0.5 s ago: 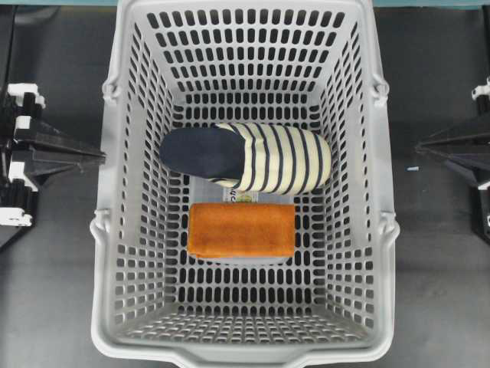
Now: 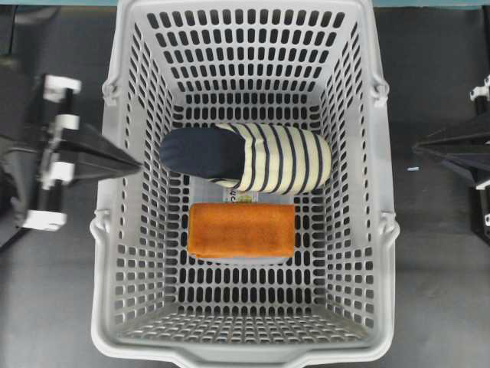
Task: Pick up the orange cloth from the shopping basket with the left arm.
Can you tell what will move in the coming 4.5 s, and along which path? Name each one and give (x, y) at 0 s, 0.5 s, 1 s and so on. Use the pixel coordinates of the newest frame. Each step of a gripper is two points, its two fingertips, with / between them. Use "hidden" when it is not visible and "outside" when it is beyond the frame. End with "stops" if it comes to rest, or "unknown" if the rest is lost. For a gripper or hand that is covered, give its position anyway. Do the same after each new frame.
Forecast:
orange cloth: (241, 230) (241, 230) (241, 230) (241, 230) (242, 221) (243, 211) (243, 202) (243, 196) (243, 193) (243, 192)
robot's left gripper: (142, 159)/(141, 165) (224, 195)/(223, 201) (263, 200)/(258, 260) (261, 209)/(256, 266) (254, 228)/(254, 242) (262, 208)/(262, 222) (248, 184)/(247, 201) (248, 179)/(248, 196) (248, 176)/(248, 193) (248, 174)/(248, 191)
robot's right gripper: (437, 152)/(436, 139) (431, 158)/(430, 146) (431, 158)/(430, 147) (431, 159)/(430, 147) (431, 159)/(430, 147) (432, 159)/(431, 147) stops

